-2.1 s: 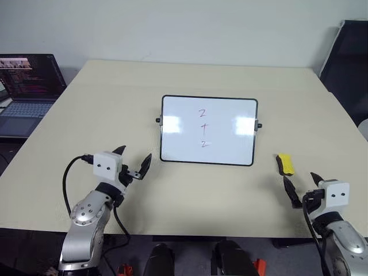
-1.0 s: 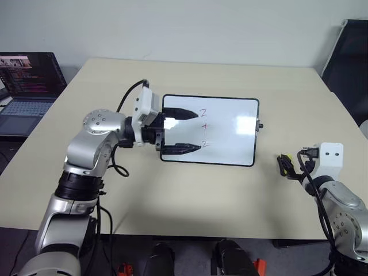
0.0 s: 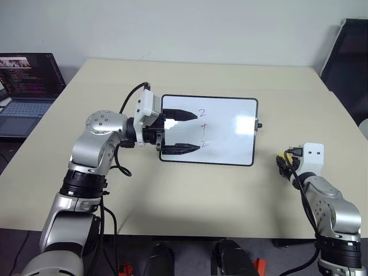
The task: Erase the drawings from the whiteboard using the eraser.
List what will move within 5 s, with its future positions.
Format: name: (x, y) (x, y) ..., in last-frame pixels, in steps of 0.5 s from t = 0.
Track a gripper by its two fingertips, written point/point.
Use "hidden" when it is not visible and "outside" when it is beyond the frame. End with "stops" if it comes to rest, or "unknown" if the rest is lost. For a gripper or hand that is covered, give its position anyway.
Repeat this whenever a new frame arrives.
yellow and black eraser: (285, 163) (276, 155) (226, 118) (212, 113) (206, 115) (203, 115) (205, 115) (207, 115) (212, 126) (218, 137) (216, 137)
left gripper: (198, 117)/(200, 147) (180, 122)/(186, 148) (160, 119)/(171, 141) (160, 121)/(172, 142) (160, 124)/(173, 145) (161, 125)/(173, 146) (161, 125)/(174, 146) (159, 125)/(172, 145) (154, 125)/(167, 145) (149, 126)/(163, 144) (148, 128)/(162, 147)
right gripper: (277, 156)/(292, 156) (267, 149)/(281, 147) (216, 118)/(227, 110) (204, 113)/(215, 106) (199, 116)/(210, 109) (197, 116)/(207, 110) (199, 116)/(209, 110) (200, 116)/(210, 110) (204, 126)/(214, 120) (207, 137)/(217, 129) (205, 137)/(215, 130)

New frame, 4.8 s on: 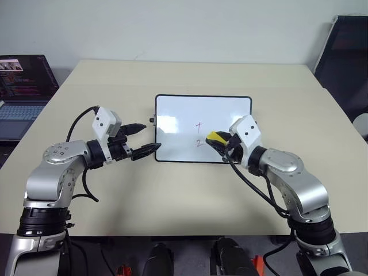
yellow and black eraser: (218, 139) (212, 133) (207, 128) (206, 126) (208, 133) (213, 123) (227, 137) (226, 159) (224, 160) (223, 160) (215, 154)
left gripper: (147, 126)/(162, 144) (150, 132)/(164, 151) (154, 137)/(166, 158) (155, 138)/(166, 158) (154, 138)/(166, 158) (153, 139)/(164, 159) (145, 138)/(158, 156) (148, 140)/(161, 159) (147, 143)/(158, 163) (145, 147)/(156, 167) (147, 149)/(157, 169)
right gripper: (206, 139)/(216, 132) (203, 135)/(212, 127) (200, 131)/(208, 122) (199, 128)/(208, 120) (201, 135)/(209, 128) (205, 125)/(215, 117) (216, 138)/(226, 130) (212, 161)/(222, 151) (211, 161)/(221, 152) (210, 162)/(219, 152) (205, 156)/(212, 146)

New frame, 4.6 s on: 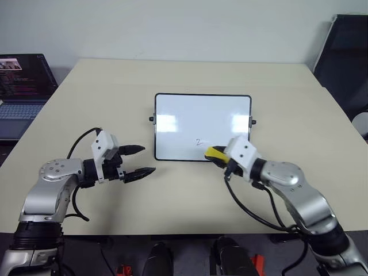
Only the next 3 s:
yellow and black eraser: (217, 155) (215, 154) (212, 153) (209, 151) (215, 146) (250, 123) (277, 155)
left gripper: (145, 148)/(156, 168) (148, 149)/(157, 169) (150, 149)/(159, 169) (151, 149)/(160, 170) (154, 147)/(163, 168) (185, 128)/(192, 154) (235, 136)/(236, 164)
right gripper: (205, 156)/(213, 147) (205, 156)/(212, 146) (204, 156)/(210, 146) (203, 155)/(209, 145) (208, 150)/(214, 140) (240, 121)/(253, 116) (267, 151)/(281, 148)

